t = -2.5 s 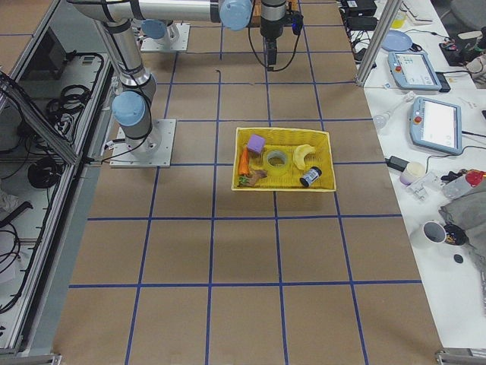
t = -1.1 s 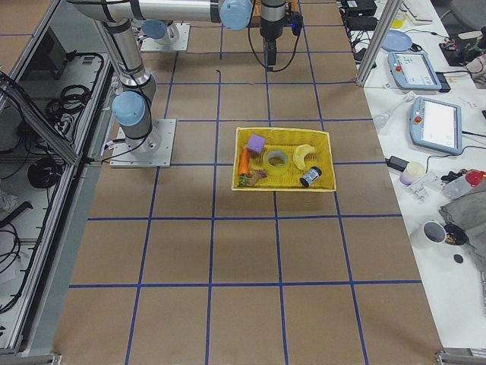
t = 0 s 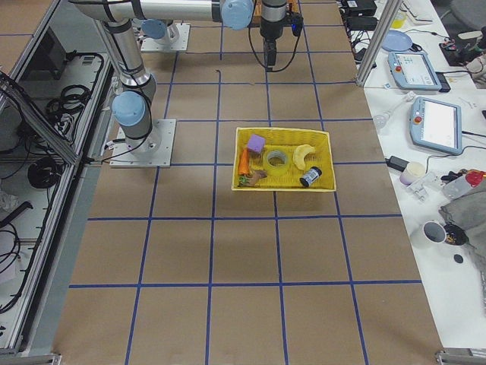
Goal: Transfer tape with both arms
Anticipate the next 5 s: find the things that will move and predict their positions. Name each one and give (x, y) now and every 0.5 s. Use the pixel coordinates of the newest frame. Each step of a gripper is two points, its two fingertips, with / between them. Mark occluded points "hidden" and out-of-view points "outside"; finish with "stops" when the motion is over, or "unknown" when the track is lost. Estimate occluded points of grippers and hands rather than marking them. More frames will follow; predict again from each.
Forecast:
yellow tape roll: (276, 162) (276, 162) (276, 162) (276, 162) (277, 160) (284, 144) (290, 127) (297, 110) (294, 80) (292, 78) (290, 78)
robot's right gripper: (267, 56)/(269, 71) (273, 58)/(275, 74) (285, 99)/(288, 116) (281, 146)/(287, 165) (277, 160)/(285, 176) (278, 167)/(281, 172) (292, 159)/(294, 163) (302, 112)/(304, 116) (296, 82)/(297, 85) (293, 79)/(294, 82) (291, 82)/(292, 86)

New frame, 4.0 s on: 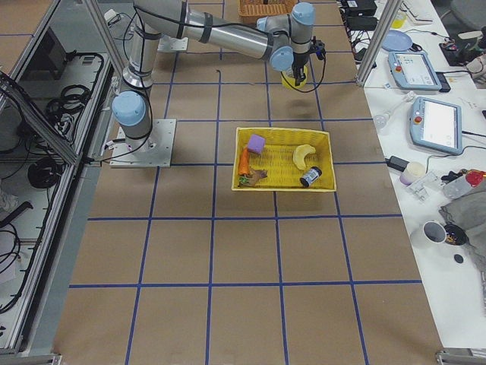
yellow tape roll: (294, 78) (292, 78) (290, 78) (288, 78) (288, 78) (288, 78) (288, 78) (288, 78) (289, 67) (291, 53) (293, 35)
robot's left gripper: outside/(266, 5) outside/(266, 5) outside/(266, 6) outside/(270, 6) (280, 8)/(281, 16) (283, 32)/(285, 40) (287, 51)/(288, 60) (289, 61)/(290, 69) (288, 67)/(288, 74) (287, 64)/(287, 66) (294, 29)/(294, 31)
robot's right gripper: (296, 82)/(297, 85) (292, 79)/(293, 82) (291, 81)/(293, 86) (291, 62)/(296, 74) (279, 51)/(283, 65) (265, 53)/(266, 68) stops

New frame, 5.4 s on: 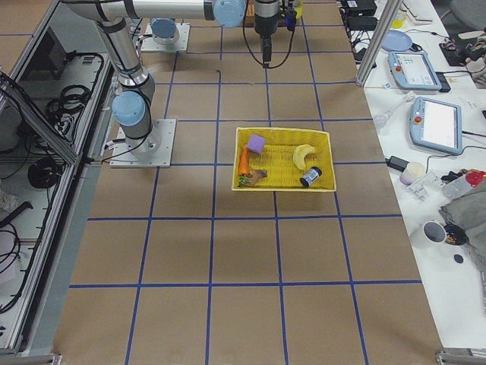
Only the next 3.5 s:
yellow tape roll: (293, 9) hidden hidden hidden hidden (257, 8) stops
robot's left gripper: (290, 6)/(290, 8) outside outside/(262, 1) outside/(264, 3) outside outside/(280, 2) outside/(270, 7) outside/(264, 0)

